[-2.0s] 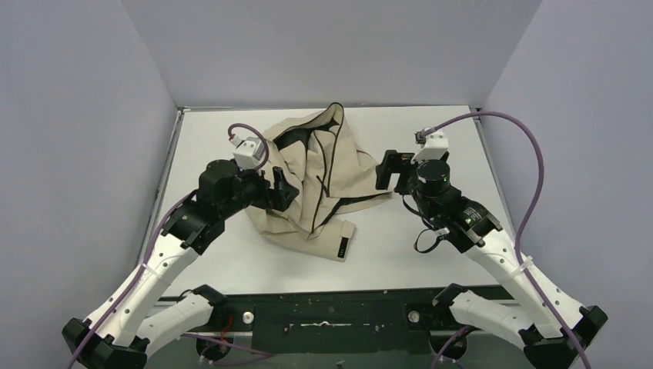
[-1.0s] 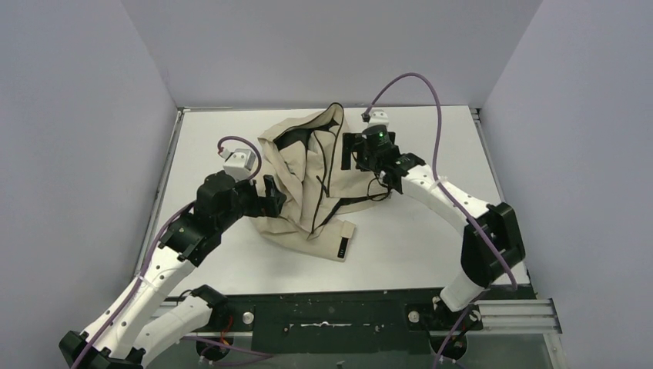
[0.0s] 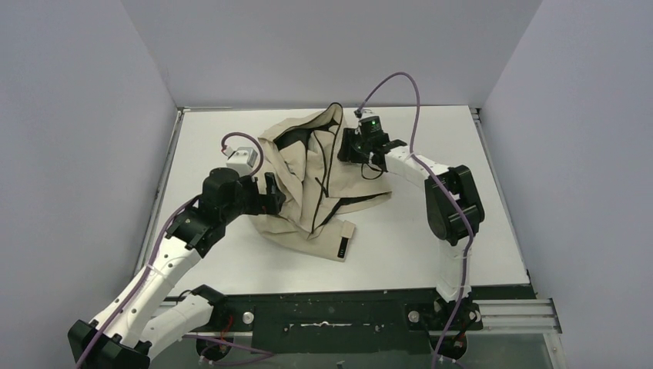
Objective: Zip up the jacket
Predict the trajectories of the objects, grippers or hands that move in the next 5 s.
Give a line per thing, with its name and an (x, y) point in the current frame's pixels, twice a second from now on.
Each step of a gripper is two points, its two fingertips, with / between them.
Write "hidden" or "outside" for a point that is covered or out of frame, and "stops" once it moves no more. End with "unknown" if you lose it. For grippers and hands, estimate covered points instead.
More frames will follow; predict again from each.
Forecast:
beige jacket with black lining: (315, 183) (321, 187) (326, 200) (325, 199) (323, 194) (306, 197) (300, 205) (306, 209) (305, 208) (306, 208) (311, 208)
robot's left gripper: (256, 193)/(283, 196) (264, 195)/(290, 197) (277, 205)/(303, 206) (290, 202)/(293, 202) (280, 161)/(280, 161) (217, 112)/(217, 112) (221, 97)/(221, 97) (255, 101)/(255, 101) (258, 116)/(265, 114) (240, 108)/(259, 104) (285, 157)/(309, 156)
robot's right gripper: (342, 156)/(352, 156) (370, 157)/(370, 157) (388, 187)/(388, 187) (388, 190)/(388, 190) (398, 185)/(398, 185) (402, 179)/(402, 179) (400, 195)/(400, 195) (395, 208)/(395, 208) (381, 207)/(381, 207) (389, 202)/(389, 202) (407, 199)/(407, 199)

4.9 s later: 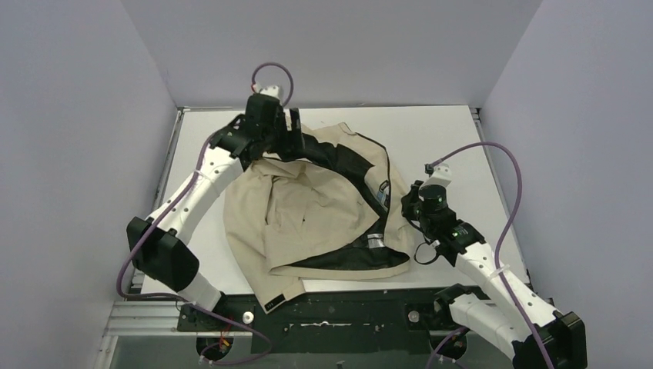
beige jacket with black lining: (311, 208) (312, 208) (312, 208) (312, 208) (312, 208) (311, 206) (316, 203) (318, 203) (319, 210) (318, 220) (314, 219)
robot's left gripper: (277, 143)/(301, 141) (315, 196)/(337, 196) (335, 207)/(356, 206) (347, 206)/(361, 206) (352, 207)/(352, 207) (327, 193)/(327, 193) (288, 196)/(288, 196) (288, 200)/(288, 200) (329, 240)/(329, 240) (332, 267)/(332, 267) (341, 263)/(341, 263)
robot's right gripper: (406, 199)/(406, 199) (409, 202)/(409, 202) (409, 205)/(409, 205) (408, 206)/(408, 206) (408, 206)/(408, 206) (407, 201)/(407, 201) (426, 176)/(426, 176) (432, 148)/(432, 148) (394, 178)/(394, 178) (383, 223)/(383, 223) (379, 233)/(379, 233)

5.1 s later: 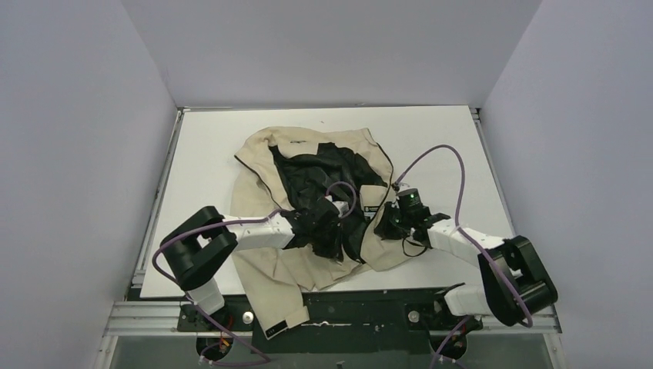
beige jacket with black lining: (313, 219) (305, 178) (305, 170) (309, 180) (318, 194) (321, 198) (320, 204) (320, 208) (318, 192) (314, 168) (311, 164)
robot's left gripper: (339, 257)/(339, 257) (308, 211)/(308, 211) (300, 183)/(300, 183) (276, 199)/(276, 199) (227, 186)/(227, 186) (264, 201)/(264, 201) (319, 261)/(319, 261) (331, 278)/(331, 278) (324, 237)/(324, 237) (311, 211)/(311, 211) (308, 211)/(308, 211)
robot's right gripper: (378, 231)/(378, 231) (357, 197)/(357, 197) (359, 182)/(359, 182) (374, 171)/(374, 171) (439, 173)/(439, 173) (421, 182)/(421, 182) (379, 202)/(379, 202) (374, 224)/(374, 224) (377, 208)/(377, 208) (373, 165)/(373, 165) (361, 180)/(361, 180)

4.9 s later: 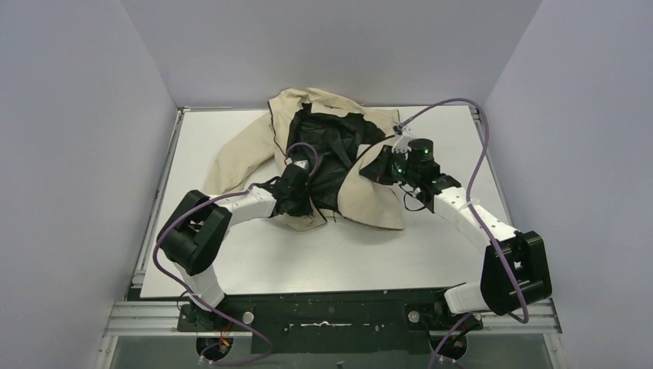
robot's left gripper: (308, 211)/(308, 211) (307, 211)/(307, 211) (306, 211)/(306, 211) (307, 213)/(307, 213) (301, 226)/(304, 226) (296, 226)/(301, 227) (294, 227)/(300, 227) (294, 227)/(300, 227) (294, 227)/(300, 227) (294, 227)/(300, 228) (299, 230)/(305, 231)
robot's right gripper: (362, 172)/(362, 172) (370, 213)/(370, 213) (364, 209)/(383, 209) (358, 222)/(380, 221) (363, 238)/(386, 239) (362, 242)/(385, 242) (362, 248)/(385, 245) (360, 250)/(384, 247) (357, 247)/(380, 243) (362, 243)/(362, 243) (359, 238)/(359, 238)

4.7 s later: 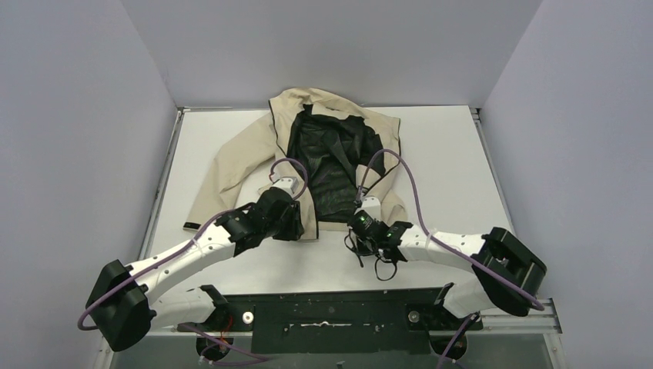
beige jacket with black lining: (309, 169) (308, 167) (308, 168) (305, 171) (304, 173) (304, 174) (304, 174) (304, 175) (304, 177) (303, 181) (303, 184)
robot's left gripper: (295, 229)/(301, 230) (305, 229)/(312, 230) (319, 230)/(328, 233) (328, 224)/(336, 229) (330, 228)/(333, 230) (333, 231)/(333, 231) (336, 236)/(336, 236) (335, 237)/(337, 240) (326, 232)/(331, 241) (334, 237)/(339, 248) (341, 241)/(345, 252)
robot's right gripper: (363, 245)/(363, 245) (354, 226)/(354, 226) (348, 210)/(348, 210) (342, 216)/(342, 216) (341, 218)/(341, 218) (341, 217)/(341, 217) (344, 213)/(344, 213) (347, 212)/(348, 212) (350, 230)/(350, 230) (345, 257)/(345, 257) (341, 265)/(341, 265)

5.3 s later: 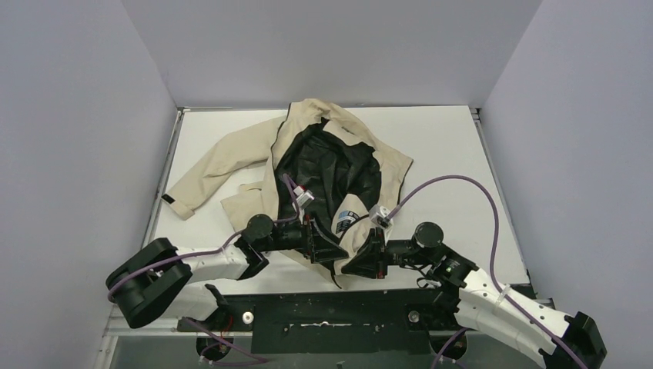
robot's left gripper: (347, 246)/(347, 253) (349, 250)/(349, 250) (345, 239)/(345, 239) (344, 234)/(344, 234) (343, 234)/(343, 234) (342, 233)/(342, 233) (319, 216)/(324, 219) (295, 220)/(305, 220) (295, 225)/(307, 225) (291, 232)/(304, 233) (291, 245)/(306, 246)
robot's right gripper: (342, 268)/(342, 268) (343, 266)/(344, 266) (342, 259)/(343, 255) (334, 258)/(337, 251) (333, 252)/(335, 249) (334, 250)/(334, 250) (347, 231)/(347, 231) (387, 178)/(387, 178) (424, 173)/(425, 173) (413, 184)/(413, 184) (392, 196)/(392, 196)

